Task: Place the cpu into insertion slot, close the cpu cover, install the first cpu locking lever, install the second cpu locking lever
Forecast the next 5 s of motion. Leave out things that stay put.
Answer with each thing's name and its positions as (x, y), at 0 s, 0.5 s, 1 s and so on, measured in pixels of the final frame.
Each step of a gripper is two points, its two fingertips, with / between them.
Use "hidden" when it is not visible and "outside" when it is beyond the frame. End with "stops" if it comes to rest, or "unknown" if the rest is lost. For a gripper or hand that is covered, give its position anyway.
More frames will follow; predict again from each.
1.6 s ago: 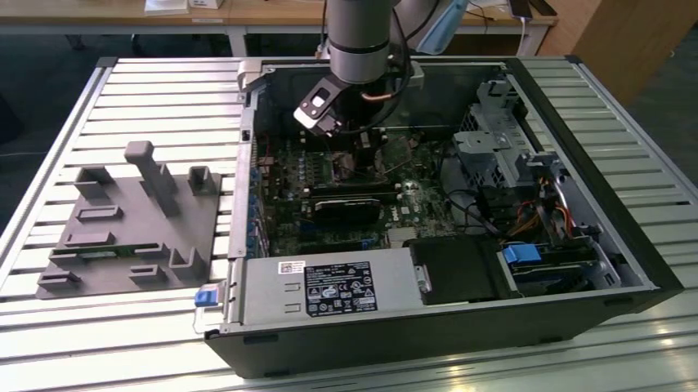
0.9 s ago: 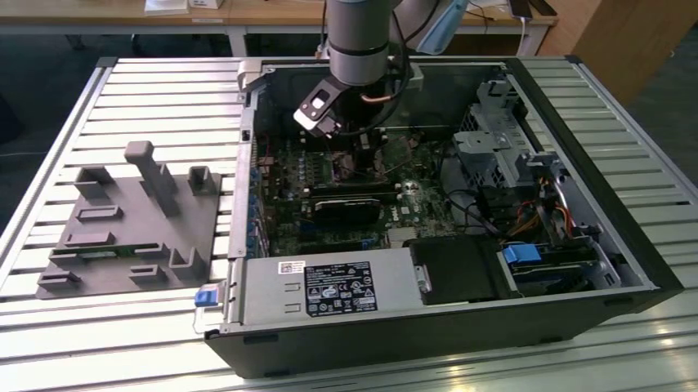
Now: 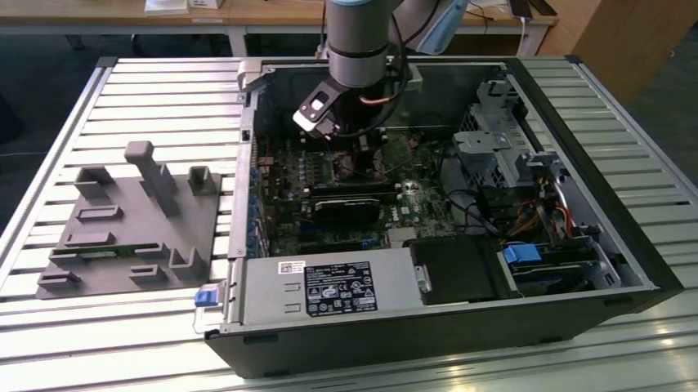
gripper: (358, 182)/(354, 163) (358, 182)/(354, 164) (358, 182)/(354, 164) (358, 183)/(353, 163) (358, 183)/(353, 162) (358, 182)/(353, 160) (358, 178)/(354, 159) (357, 174)/(355, 164) (357, 170)/(356, 167) stops

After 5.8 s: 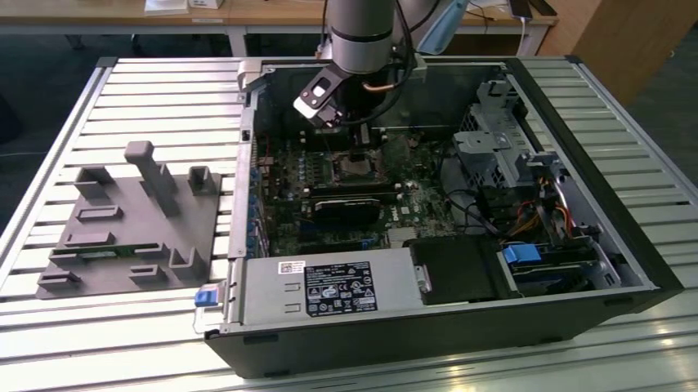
gripper: (357, 166)/(356, 166) (357, 164)/(357, 164) (357, 160)/(357, 160) (357, 155)/(357, 155) (358, 152)/(358, 152) (358, 154)/(358, 154) (362, 155)/(362, 155) (368, 155)/(368, 154) (371, 154)/(371, 153) (378, 153)/(377, 153) (382, 153)/(382, 153)

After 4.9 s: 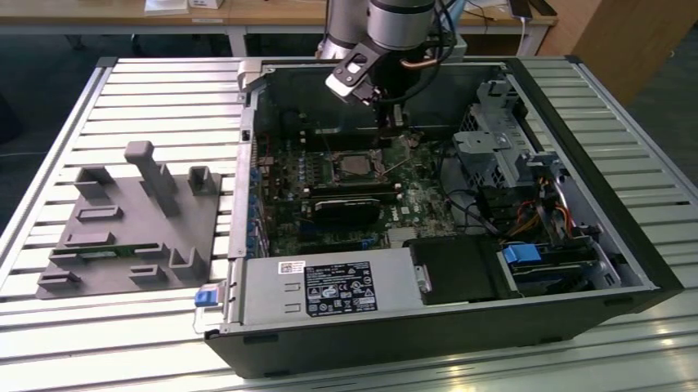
gripper: (382, 153)/(382, 153) (384, 152)/(383, 152) (385, 151)/(385, 150) (390, 150)/(390, 150) (396, 150)/(396, 149) (404, 149)/(403, 149) (408, 148)/(408, 148) (413, 148)/(413, 148) (415, 147)/(415, 147) stops

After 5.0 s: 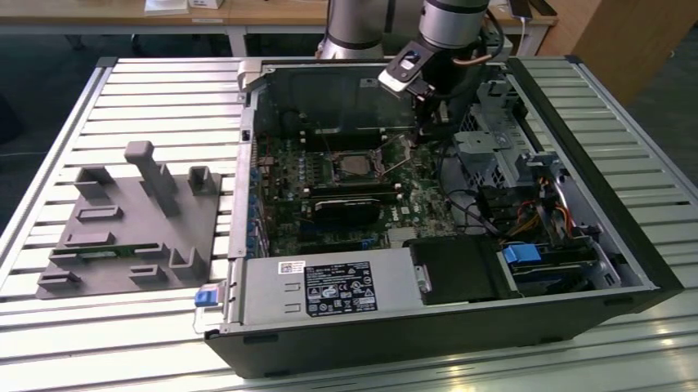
metal CPU socket cover: (395, 156) (395, 156) (394, 155) (393, 154) (391, 153) (390, 152) (386, 151) (383, 150) (379, 150) stops
gripper: (418, 148)/(418, 148) (418, 151)/(418, 150) (416, 152)/(416, 152) (411, 153)/(411, 152) (407, 153)/(407, 153) (404, 153)/(404, 153) (399, 153)/(399, 153) (392, 154)/(392, 153) (387, 154)/(387, 154) stops

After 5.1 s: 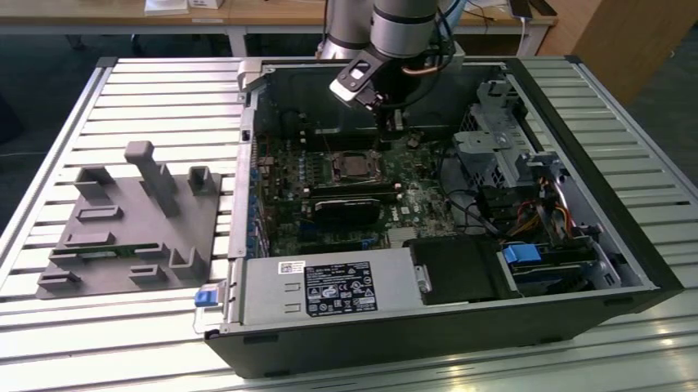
metal CPU socket cover: (375, 150) (375, 150) (372, 150) (370, 151) (367, 153) (364, 154) (361, 156) (358, 157) (356, 161) stops
gripper: (381, 155)/(381, 155) (381, 156)/(381, 155) (377, 157)/(377, 156) (375, 160)/(375, 160) (369, 163)/(369, 163) (363, 164)/(363, 164) (359, 165)/(359, 165) (354, 166)/(354, 166) (351, 166)/(351, 166) (347, 167)/(347, 167) (345, 169)/(345, 168)

